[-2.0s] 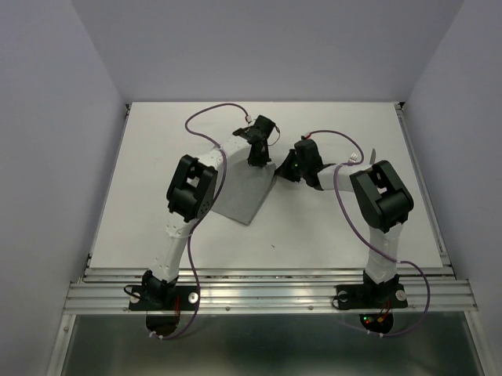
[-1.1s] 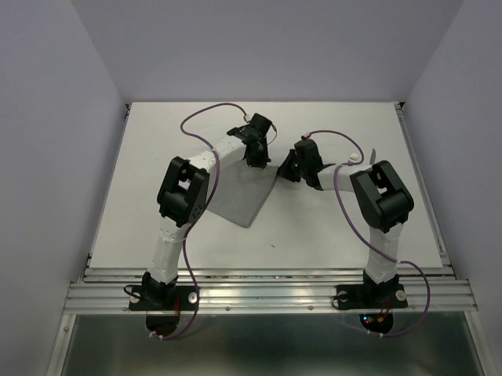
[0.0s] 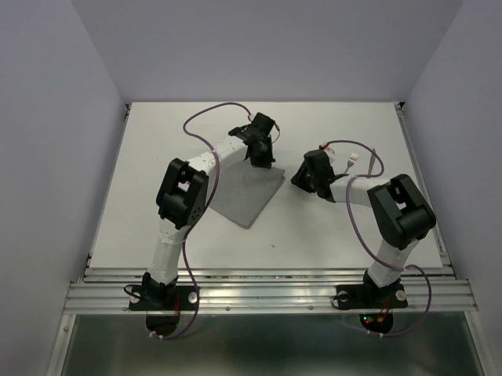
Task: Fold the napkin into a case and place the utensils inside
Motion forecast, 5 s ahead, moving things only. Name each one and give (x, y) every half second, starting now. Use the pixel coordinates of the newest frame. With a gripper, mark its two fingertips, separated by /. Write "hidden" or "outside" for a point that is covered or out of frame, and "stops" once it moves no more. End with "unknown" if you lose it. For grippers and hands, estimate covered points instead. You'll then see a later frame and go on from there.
grey cloth napkin: (246, 189) (248, 189) (250, 190) (251, 190) (252, 190) (253, 190) stops
robot's left gripper: (271, 167)/(271, 167) (277, 169)/(277, 169) (278, 168)/(278, 168) (278, 168)/(278, 168) (278, 169)/(278, 169) (279, 171)/(279, 171) (282, 168)/(282, 168) (285, 171)/(285, 171) stops

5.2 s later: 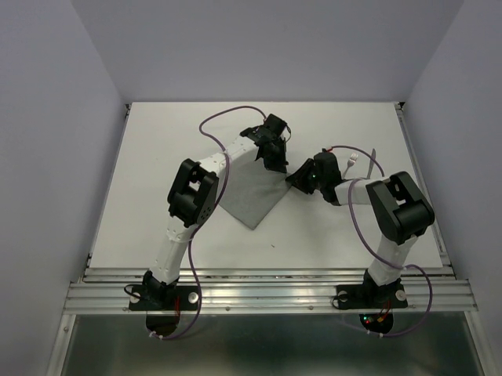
grey cloth napkin: (256, 190) (256, 190) (257, 190) (257, 189) (257, 188) (258, 185) (259, 183) (263, 183) (270, 185) stops
robot's left gripper: (286, 172)/(286, 172) (282, 172)/(288, 171) (265, 174)/(277, 173) (255, 189)/(261, 188) (253, 197)/(256, 197) (244, 184)/(248, 184) (225, 176)/(228, 175) (240, 196)/(242, 196) (237, 154)/(237, 154) (244, 167)/(244, 167) (243, 164)/(243, 164)
robot's right gripper: (288, 179)/(291, 182) (291, 181)/(291, 181) (296, 182)/(297, 183) (300, 175)/(303, 176) (289, 173)/(289, 173) (288, 164)/(288, 164) (287, 179)/(287, 179) (291, 163)/(291, 163) (291, 160)/(292, 160) (298, 194)/(299, 194) (305, 194)/(305, 194)

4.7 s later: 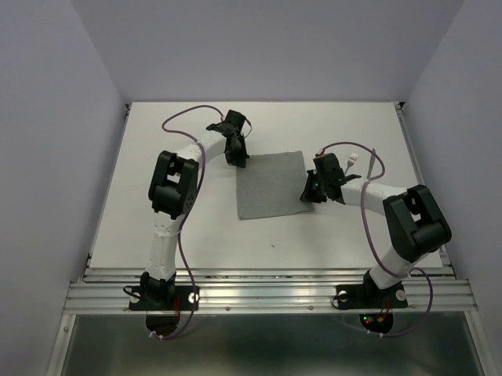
grey cloth napkin: (273, 186) (273, 186) (269, 183) (267, 182) (267, 184) (267, 186) (268, 189) (276, 203) stops
robot's left gripper: (245, 166)/(245, 166) (242, 164)/(242, 164) (237, 160)/(237, 160) (236, 161)/(236, 161) (237, 148)/(237, 148) (234, 153)/(234, 153) (233, 158)/(233, 158) (231, 181)/(231, 181) (191, 166)/(191, 166) (193, 174)/(193, 174) (195, 177)/(195, 177)
robot's right gripper: (301, 198)/(301, 198) (307, 193)/(307, 193) (304, 199)/(304, 199) (303, 198)/(303, 198) (296, 173)/(296, 173) (278, 163)/(278, 163) (275, 169)/(275, 169) (275, 178)/(281, 178) (240, 177)/(258, 173) stops

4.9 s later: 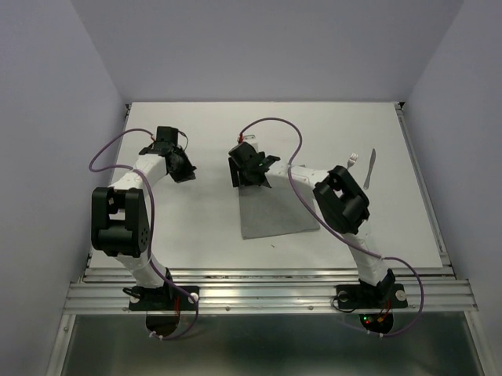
robot's left gripper: (194, 177)/(194, 177) (195, 176)/(195, 176) (195, 175)/(195, 175) (206, 180)/(217, 173) (217, 192)/(230, 183) (227, 190)/(233, 185) (231, 188)/(231, 188) (230, 194)/(230, 194) stops
robot's right gripper: (239, 180)/(258, 177) (239, 180)/(258, 176) (243, 182)/(251, 180) (239, 186)/(239, 186) (234, 191)/(234, 191) (233, 193)/(233, 193) (230, 194)/(246, 189) (241, 214)/(258, 205) (245, 242)/(254, 234) (251, 240)/(251, 240) (254, 240)/(254, 240)

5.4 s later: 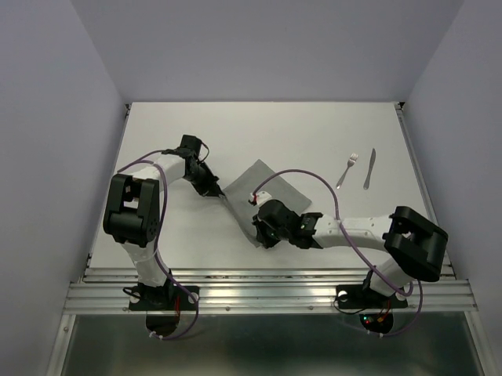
robot's left gripper: (222, 194)/(222, 194) (222, 195)/(222, 195) (220, 194)/(220, 194) (221, 196)/(221, 196) (221, 197)/(221, 197) (221, 196)/(221, 196) (221, 198)/(225, 194) (221, 196)/(229, 189) (216, 189)/(223, 182) (219, 187)/(221, 185) (224, 192)/(224, 192)
robot's right gripper: (257, 240)/(257, 240) (252, 246)/(261, 240) (234, 215)/(246, 206) (222, 205)/(234, 195) (219, 203)/(229, 195) (224, 199)/(225, 198) (223, 200)/(225, 199) (225, 199)/(226, 198) (225, 196)/(226, 196) (222, 200)/(223, 200) (224, 206)/(225, 206)

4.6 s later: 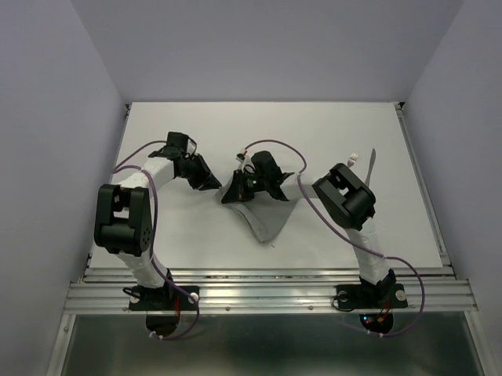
robot's left gripper: (219, 186)/(221, 185) (224, 193)/(224, 193) (226, 195)/(226, 195) stops
robot's right gripper: (222, 202)/(223, 202) (224, 207)/(224, 207) (224, 206)/(224, 207) (220, 201)/(229, 204) (233, 196)/(247, 192) (233, 221)/(247, 208) (248, 219)/(251, 216) (248, 216)/(248, 216) (251, 208)/(252, 207) (255, 204)/(261, 200) (251, 217)/(263, 208)

